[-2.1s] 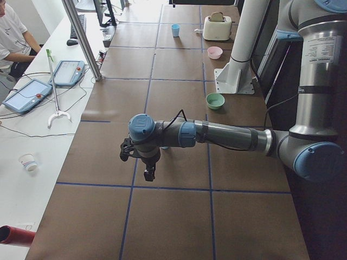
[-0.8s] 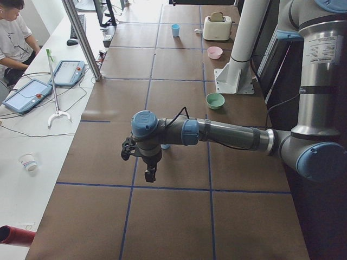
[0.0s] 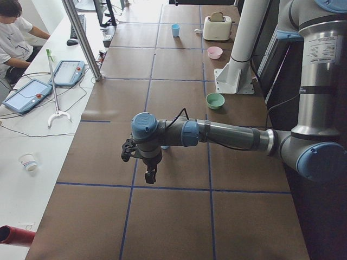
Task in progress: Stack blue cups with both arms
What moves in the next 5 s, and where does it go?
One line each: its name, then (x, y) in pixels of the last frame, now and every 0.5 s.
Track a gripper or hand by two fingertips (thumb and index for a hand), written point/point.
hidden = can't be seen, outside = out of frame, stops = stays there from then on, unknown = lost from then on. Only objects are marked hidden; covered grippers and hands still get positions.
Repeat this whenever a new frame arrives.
blue cup: (165, 141) (165, 141) (165, 141) (165, 140) (165, 137) (165, 134) (164, 118) (162, 82) (167, 77) (171, 74) (172, 75)
robot's left gripper: (154, 181)/(158, 162) (159, 163)/(162, 146) (162, 153)/(163, 138) (167, 149)/(166, 135) (168, 149)/(167, 136) (167, 147)/(167, 141) (161, 125)/(161, 124) (165, 86)/(165, 85) (171, 78)/(171, 77) (174, 78)/(174, 78) (174, 77)/(173, 72)

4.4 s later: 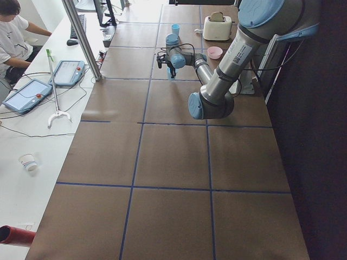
blue cup: (176, 30) (176, 30) (176, 30) (176, 30) (176, 30) (175, 30) (173, 30) (170, 31) (165, 34) hidden hidden
robot's left gripper: (173, 78)/(173, 77) (174, 78)/(174, 76) (171, 76)/(169, 66) (169, 77)/(167, 66) (169, 77)/(167, 66) (169, 77)/(167, 66) (169, 77)/(167, 66) (165, 81)/(164, 70) (163, 96)/(163, 84) (163, 99)/(163, 87) (163, 99)/(163, 87)
robot's right gripper: (177, 5)/(175, 1) (177, 6)/(175, 3) (177, 14)/(176, 10) (175, 21)/(175, 18) (175, 25)/(175, 20) (176, 28)/(176, 24) (176, 29)/(176, 28) (171, 28)/(171, 28) (165, 39)/(165, 39) (168, 56)/(168, 56) (172, 62)/(172, 61)

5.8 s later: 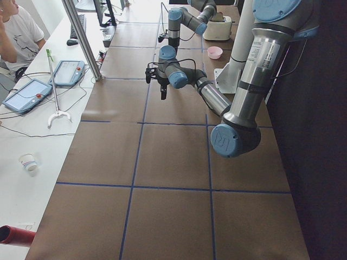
hand on the left: (3, 17)/(2, 11) outside outside outside outside outside outside outside (20, 28)/(15, 31) (30, 36)/(28, 39) (42, 44)/(44, 48)
robot's left gripper: (163, 99)/(163, 88) (163, 101)/(163, 89) (154, 120)/(157, 108) (135, 157)/(142, 142) (133, 176)/(142, 159) (143, 184)/(150, 166) (146, 185)/(151, 166) (146, 185)/(149, 166) (145, 183)/(149, 164) (144, 182)/(147, 163) (145, 188)/(149, 168)
robot's right gripper: (173, 63)/(173, 63) (172, 63)/(174, 60) (167, 43)/(170, 38) (166, 20)/(167, 15) (174, 8)/(173, 4) (178, 7)/(177, 2) (179, 7)/(178, 3) (178, 7)/(177, 3) (177, 5)/(177, 1) stops

